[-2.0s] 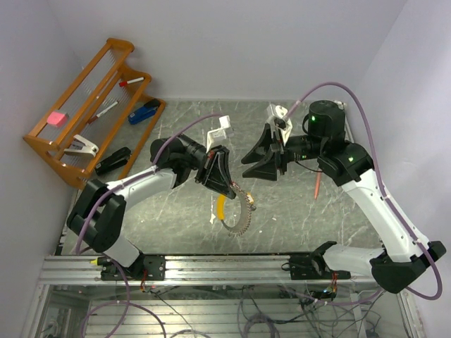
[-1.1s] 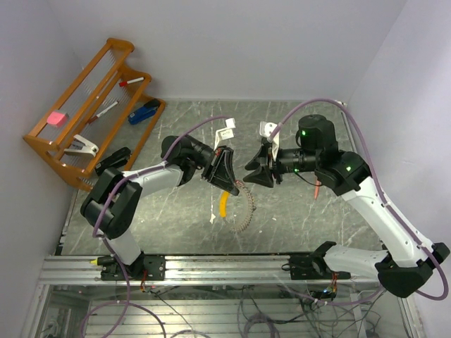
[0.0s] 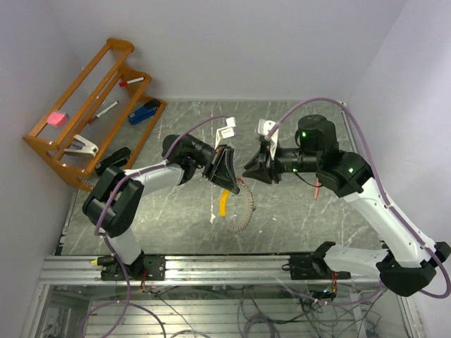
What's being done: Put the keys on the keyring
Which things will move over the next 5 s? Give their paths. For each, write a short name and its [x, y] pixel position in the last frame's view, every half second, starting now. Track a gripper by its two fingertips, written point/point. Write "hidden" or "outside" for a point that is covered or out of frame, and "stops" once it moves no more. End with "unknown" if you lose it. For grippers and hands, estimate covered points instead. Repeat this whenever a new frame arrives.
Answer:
robot's right gripper: [242, 173]/[243, 168] [247, 161]/[250, 153] [243, 168]/[242, 159] [242, 170]/[240, 162] [241, 168]/[239, 163] [241, 170]/[239, 164] [239, 168]/[239, 166] [239, 167]/[239, 167] [240, 170]/[240, 170] [242, 174]/[242, 173] [246, 169]/[248, 159]

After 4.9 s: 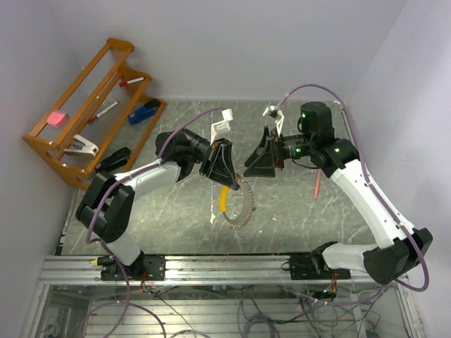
large metal keyring with yellow grip: [236, 203] [236, 195] [237, 192] [237, 190] [237, 187] [234, 186] stops
key with red tag: [238, 176] [238, 169] [239, 167] [240, 164] stops
robot's left gripper: [238, 188]/[238, 188] [238, 180]/[238, 180] [239, 177]/[239, 177] [240, 174]/[240, 174] stops
robot's right gripper: [244, 173]/[244, 164] [246, 167]/[248, 160] [243, 171]/[243, 167] [241, 171]/[242, 168] [243, 168]/[243, 166] [241, 169]/[242, 167] [240, 174]/[242, 166] [251, 161]/[254, 153] [243, 155]/[245, 150] [241, 155]/[242, 151] [242, 155]/[242, 154]

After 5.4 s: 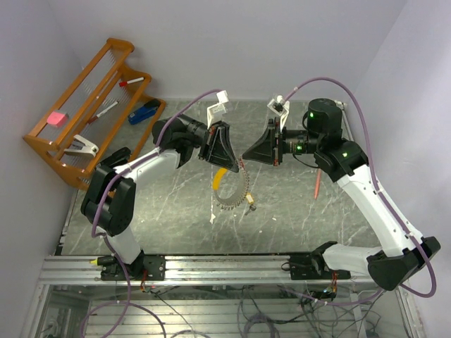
large metal keyring with yellow grip: [230, 185] [230, 184] [230, 183] [229, 183] [230, 182] [230, 182] [230, 179] [230, 179] [230, 176] stops
key with red tag: [242, 162] [241, 160] [241, 158] [241, 158] [242, 160] [242, 159] [242, 157] [242, 155] [241, 152] [240, 152] [237, 158]
robot's left gripper: [239, 170]/[239, 170] [237, 167]/[237, 167] [237, 167]/[237, 167] [237, 167]/[237, 167] [238, 166]/[238, 166] [238, 166]/[238, 166] [238, 163]/[238, 163] [238, 161]/[238, 161] [237, 159]/[237, 159] stops
robot's right gripper: [242, 156]/[242, 155] [243, 162]/[243, 161] [252, 152]/[256, 145] [246, 148]/[247, 142] [235, 154]/[235, 151] [235, 151]/[235, 150] [236, 148]/[236, 147] stops

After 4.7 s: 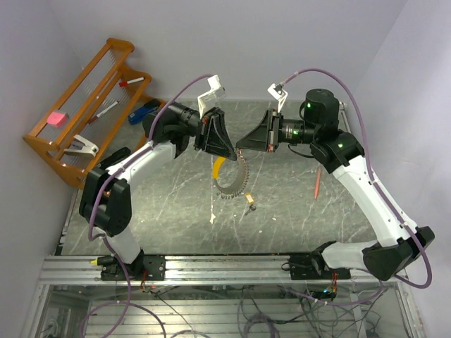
large metal keyring with yellow grip: [230, 175] [230, 173] [226, 168] [226, 166] [227, 164] [230, 166] [229, 168] [230, 170] [232, 173] stops
key with red tag: [240, 152] [236, 161] [242, 154] [241, 153] [239, 152] [235, 154] [237, 153] hidden hidden hidden hidden
robot's right gripper: [236, 147]/[236, 147] [238, 147]/[238, 147] [239, 149]/[240, 149] [238, 148]/[238, 148] [239, 149]/[240, 146] [248, 148]/[252, 138] [251, 142]/[256, 133] [252, 147]/[256, 137] [249, 149]/[252, 139] [242, 151]/[246, 144] [248, 151]/[253, 143]

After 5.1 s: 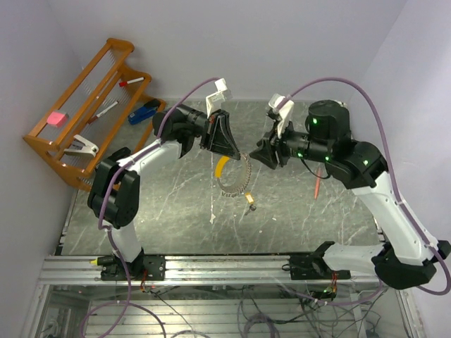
large metal keyring with yellow grip: [233, 173] [233, 171] [234, 168] [236, 164] [248, 154] [255, 148] [246, 136] [247, 136] [238, 151] [224, 170] [226, 171]
key with red tag: hidden hidden [236, 161] [242, 153] [249, 145] [254, 140] [244, 129] [248, 128] hidden [227, 177] [229, 174]
robot's left gripper: [241, 158]/[241, 158] [241, 155]/[241, 155] [241, 153]/[241, 153] [242, 149]/[242, 149] [247, 142]/[239, 151] [245, 108]/[236, 123] [203, 19]/[206, 28] [212, 76]/[228, 82] [199, 102]/[212, 108] [204, 118]/[211, 127] [197, 144]/[203, 148]
robot's right gripper: [249, 154]/[255, 144] [244, 172]/[250, 163] [235, 159]/[238, 154] [236, 160]/[238, 156] [245, 148]/[247, 145] [253, 144]/[255, 140] [241, 129]/[243, 125] [244, 132]/[247, 130] [241, 145]/[244, 143] [225, 167]/[227, 164] [229, 169]/[232, 167]

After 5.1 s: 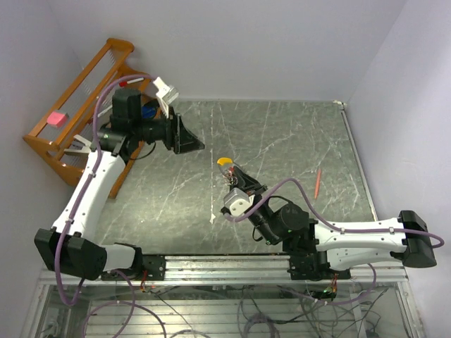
large metal keyring with yellow grip: [227, 171] [230, 166] [221, 180] [223, 180] [225, 174] [223, 175] [221, 175] stops
key with red tag: [230, 173] [232, 169] [223, 184] [225, 184] [228, 178] [225, 178] [223, 179] [223, 178] [222, 179] [220, 180] [219, 183]
robot's left gripper: [197, 138]/[204, 145] [185, 135]/[192, 162] [211, 140]/[210, 172] [215, 149]/[210, 180] [213, 159]/[208, 185] [220, 154]/[218, 173] [218, 163]/[215, 180] [221, 170]/[219, 179] [221, 175]/[221, 175] [218, 174]/[218, 174] [215, 183]/[215, 183]
robot's right gripper: [230, 169]/[232, 166] [231, 163]/[233, 160] [220, 180]/[222, 177] [222, 182]/[223, 178] [227, 173]/[229, 169] [223, 174]/[225, 171] [222, 174]/[225, 171] [221, 175]/[223, 172] [223, 175]/[225, 172] [225, 178]/[235, 165] [237, 166]/[256, 146]

